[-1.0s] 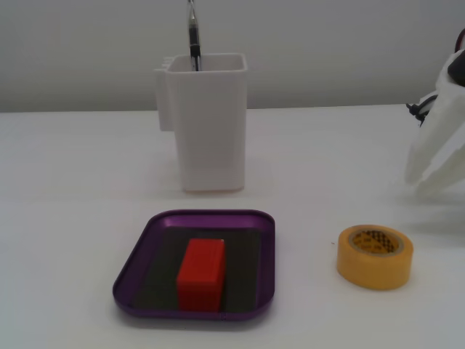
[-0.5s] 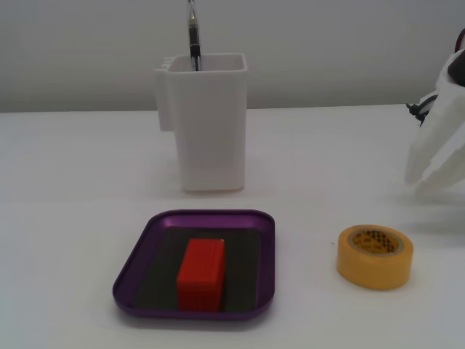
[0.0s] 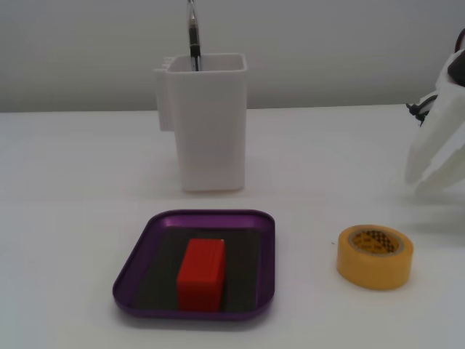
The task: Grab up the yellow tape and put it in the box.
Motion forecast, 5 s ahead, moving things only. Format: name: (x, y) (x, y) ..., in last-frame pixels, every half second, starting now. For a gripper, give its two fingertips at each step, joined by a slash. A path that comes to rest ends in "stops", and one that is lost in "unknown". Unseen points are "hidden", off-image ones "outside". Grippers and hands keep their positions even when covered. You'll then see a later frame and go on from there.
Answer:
yellow tape roll: (375, 257) (375, 257) (375, 257) (375, 257) (375, 257) (375, 257) (383, 257) (391, 258) (337, 199) (284, 140) (251, 141)
white robot gripper: (410, 182)/(418, 193) (410, 182)/(418, 193) (407, 180)/(415, 191) (396, 140)/(403, 152) (341, 145)/(393, 165) (365, 200)/(432, 210) (383, 228)/(433, 235) (402, 256)/(434, 260) (346, 200)/(372, 214) (290, 144)/(309, 168) (258, 143)/(277, 167)

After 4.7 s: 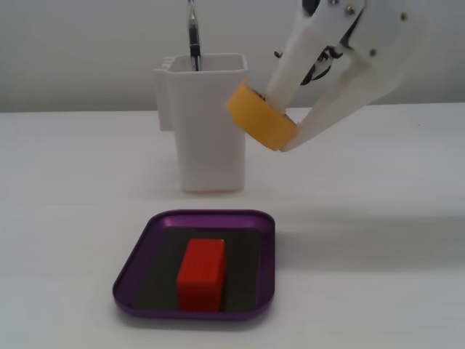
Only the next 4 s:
yellow tape roll: (262, 116) (244, 158) (225, 199) (212, 233) (217, 233) stops
white robot gripper: (267, 122)/(283, 150) (252, 158)/(272, 179) (236, 193)/(261, 208) (223, 198)/(257, 211) (225, 78)/(282, 109) outside (385, 156)/(426, 190) (394, 175)/(428, 203) (417, 190)/(426, 203)

